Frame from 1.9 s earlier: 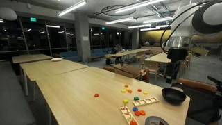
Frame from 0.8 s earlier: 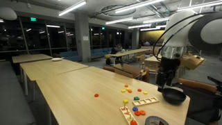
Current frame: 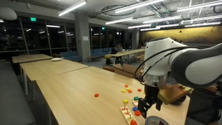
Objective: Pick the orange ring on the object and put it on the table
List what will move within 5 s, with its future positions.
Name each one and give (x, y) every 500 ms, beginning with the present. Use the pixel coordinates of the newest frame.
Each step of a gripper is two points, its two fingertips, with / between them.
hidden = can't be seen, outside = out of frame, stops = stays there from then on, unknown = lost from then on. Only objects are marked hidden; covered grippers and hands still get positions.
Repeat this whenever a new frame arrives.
gripper: (157, 109)/(145, 116) (147, 118)/(134, 124) (140, 122)/outside (136, 122)/outside (136, 120)/(123, 124) (136, 120)/(123, 124) (137, 121)/outside (138, 121)/outside (137, 121)/outside (137, 121)/outside (135, 123)/outside

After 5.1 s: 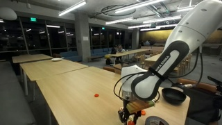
orange ring: (131, 124) (130, 123) (129, 123) (129, 122) (128, 121) (128, 116) (129, 112) (131, 109) (134, 106) (140, 105) (147, 106)
gripper: (134, 123)/outside (132, 123)/outside (132, 123)/outside (131, 123)/(126, 124) (131, 120)/(125, 123) (132, 116)/(126, 118) (132, 113)/(126, 114) (132, 109)/(126, 111) (137, 106)/(132, 108) (143, 106)/(137, 107) (150, 106)/(145, 107)

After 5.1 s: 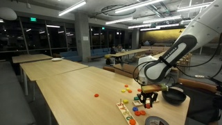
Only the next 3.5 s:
orange ring: (148, 106) (154, 111) (155, 112) stops
gripper: (151, 107)/(146, 107) (157, 111)/(151, 112) (157, 112)/(152, 113) (159, 111)/(150, 113) (157, 106)/(146, 108) (152, 87)/(142, 91) (154, 71)/(150, 75) (162, 66)/(161, 69)

